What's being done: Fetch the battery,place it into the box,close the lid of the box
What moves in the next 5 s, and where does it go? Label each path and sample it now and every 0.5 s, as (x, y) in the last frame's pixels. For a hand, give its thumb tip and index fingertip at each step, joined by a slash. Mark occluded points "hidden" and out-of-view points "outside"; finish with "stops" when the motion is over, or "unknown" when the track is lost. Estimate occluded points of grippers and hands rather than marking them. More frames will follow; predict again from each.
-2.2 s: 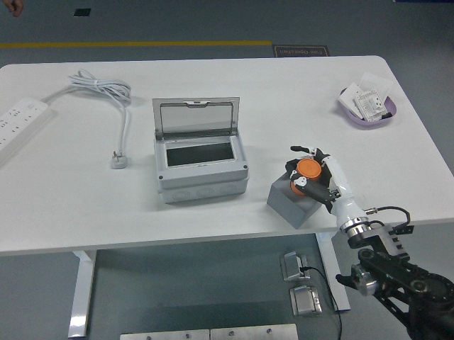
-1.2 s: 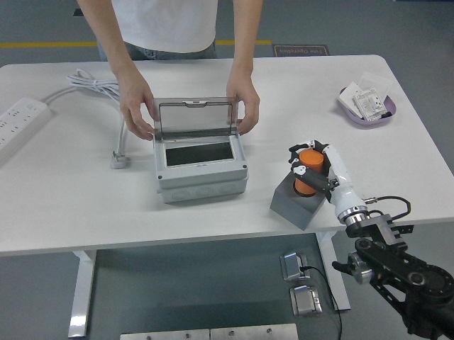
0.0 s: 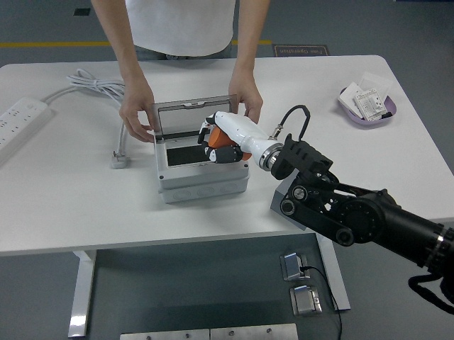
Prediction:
orange cylindrical battery: (230, 144) (208, 139) (202, 136) (203, 137) (204, 142) (206, 149) (206, 155) stops
transparent hinged box lid: (196, 117) (196, 117) (196, 117) (197, 118) (197, 119) (197, 119) (197, 119) (197, 119) (197, 119) (198, 123) (199, 135)
white and black robot hand: (204, 144)/(199, 140) (184, 146)/(178, 140) (179, 143)/(173, 138) (180, 145)/(174, 138) (180, 148)/(172, 134) (184, 147)/(174, 128) (180, 130)/(171, 110) (178, 102)/(170, 81) (192, 105)/(188, 83) (197, 124)/(194, 101) (208, 141)/(203, 119)
human hand on the left: (155, 127)/(154, 139) (155, 128)/(154, 138) (155, 128)/(155, 138) (156, 129)/(155, 139) (156, 129)/(155, 139) (156, 129)/(155, 139) (156, 129)/(155, 139) (156, 129)/(155, 139) (156, 129)/(155, 139) (156, 128)/(155, 139) (153, 117)/(151, 132)

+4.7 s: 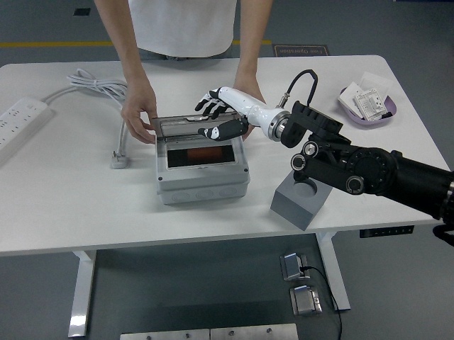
transparent hinged box lid: (198, 126) (200, 142) (201, 151) stops
white and black robot hand: (199, 131)/(196, 109) (215, 147)/(207, 125) (250, 157)/(245, 137) (289, 131)/(296, 114) (385, 101)/(364, 96) (434, 91)/(399, 85) (433, 86)/(397, 80) (432, 74)/(397, 67) (446, 74)/(409, 67) (450, 77)/(413, 69) (449, 79)/(414, 71)
human hand on the left: (156, 127)/(155, 139) (151, 110)/(148, 127) (98, 50)/(102, 66) outside outside outside outside outside outside outside outside
human hand on the right: (237, 121)/(243, 139) (240, 115)/(254, 125) (187, 75)/(196, 83) outside outside outside outside outside outside outside outside

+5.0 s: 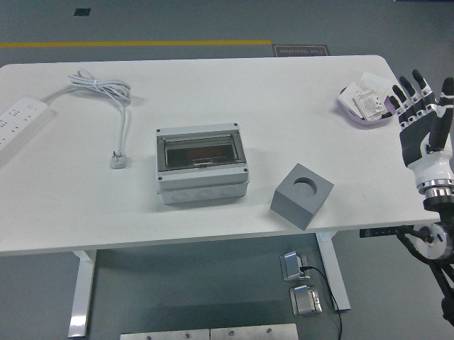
orange cylindrical battery: (205, 155) (205, 155) (205, 155) (205, 155) (205, 155) (205, 155) (205, 155) (205, 155) (205, 155) (205, 154) (273, 147)
transparent hinged box lid: (201, 151) (201, 151) (201, 151) (201, 151) (201, 151) (201, 151) (201, 143) (198, 127) (188, 99) (154, 61) (133, 36)
light grey box cover frame: (202, 159) (202, 159) (202, 159) (202, 159) (202, 159) (202, 159) (202, 159) (202, 159) (189, 139) (146, 100) (122, 72)
human hand on the left: outside outside outside outside outside (139, 104)/(139, 142) (152, 124)/(149, 145) (157, 128)/(152, 143) (144, 109)/(139, 130) (109, 78)/(101, 93) (90, 58)/(77, 62)
human hand on the right: outside outside outside outside (11, 5)/(21, 11) (131, 66)/(155, 76) (226, 120)/(244, 134) (231, 124)/(242, 136) (221, 107)/(233, 122) (211, 124)/(221, 142) (262, 136)/(282, 154)

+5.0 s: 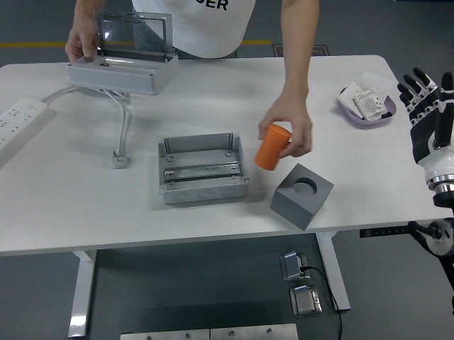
orange cylindrical battery: (273, 147) (309, 178) stops
transparent hinged box lid: (133, 36) (167, 73) (199, 115) (198, 118) stops
light grey box cover frame: (122, 72) (165, 115) (203, 155) (202, 158) stops
white and black robot hand: (448, 73)/(415, 68) (449, 74)/(417, 69) (448, 77)/(419, 70) (378, 116)/(361, 94) (330, 149)/(324, 112) (319, 166)/(318, 122) (352, 163)/(352, 120) (340, 159)/(337, 118) (312, 160)/(310, 129) (294, 159)/(298, 137) (293, 170)/(294, 142)
human hand on the left: (90, 58)/(77, 62) (126, 101)/(119, 115) (162, 149)/(155, 167) (121, 103)/(124, 120) (62, 60)/(70, 72) outside outside outside outside outside outside
human hand on the right: (262, 136)/(282, 154) (300, 154)/(331, 160) (228, 120)/(247, 147) (218, 104)/(238, 116) (212, 95)/(233, 98) outside outside outside outside outside (20, 4)/(25, 8)

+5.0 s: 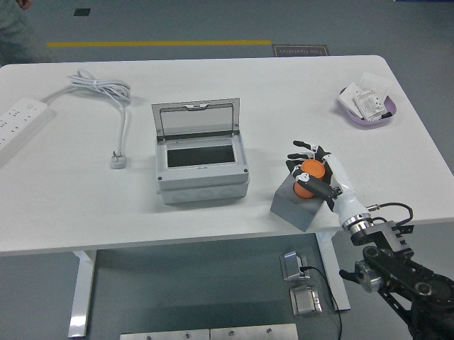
orange cylindrical battery: (309, 179) (309, 178) (311, 180) (312, 177) (309, 162) (276, 139) (241, 137) (213, 142) (207, 141) (208, 136) (209, 135)
white and black robot hand: (293, 170)/(294, 142) (294, 169)/(292, 147) (295, 169)/(292, 155) (295, 165)/(292, 154) (290, 151)/(287, 139) (253, 133)/(248, 124) (215, 137)/(212, 130) (187, 148)/(183, 141) (181, 147)/(177, 140) (182, 144)/(178, 136) (184, 141)/(180, 134)
human hand on the left: outside outside outside (61, 48)/(58, 55) (113, 78)/(110, 88) (154, 121)/(149, 136) (161, 131)/(155, 147) stops
human hand on the right: (20, 4)/(25, 8) (142, 14)/(149, 20) (119, 39)/(127, 46) (176, 52)/(182, 60) (216, 110)/(236, 124) (223, 126)/(243, 137) (225, 126)/(243, 135) stops

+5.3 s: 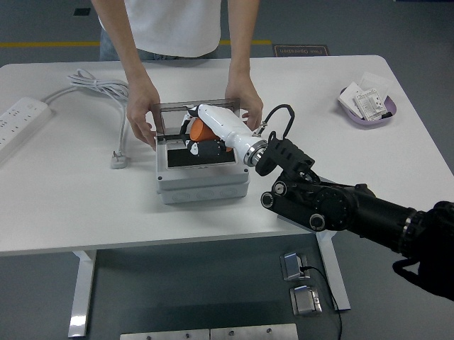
orange cylindrical battery: (211, 135) (211, 136) (209, 141) (201, 162) stops
transparent hinged box lid: (196, 119) (196, 119) (196, 119) (196, 119) (196, 119) (196, 119) (196, 119) (197, 123) (199, 135) (201, 150) (201, 150)
white and black robot hand: (186, 140)/(182, 133) (186, 141)/(181, 133) (184, 140)/(177, 129) (181, 138)/(176, 125) (184, 114)/(179, 99) (192, 87)/(188, 73) (205, 101)/(202, 87) (205, 116)/(203, 103) (206, 130)/(204, 117) (207, 147)/(204, 132) (253, 132)/(253, 120)
human hand on the left: (161, 132)/(156, 147) (161, 132)/(156, 147) (161, 132)/(156, 147) (161, 132)/(156, 147) (161, 132)/(156, 147) (161, 132)/(156, 147) (161, 132)/(156, 147) (161, 131)/(156, 147) (161, 131)/(156, 147) (162, 130)/(155, 147) (44, 35)/(30, 41)
human hand on the right: (228, 125)/(245, 132) (228, 125)/(245, 132) (228, 125)/(245, 132) (227, 125)/(244, 133) (226, 125)/(243, 136) (225, 125)/(243, 138) (225, 125)/(243, 138) (226, 125)/(243, 138) (227, 125)/(244, 137) (228, 125)/(245, 136) (222, 106)/(240, 108)

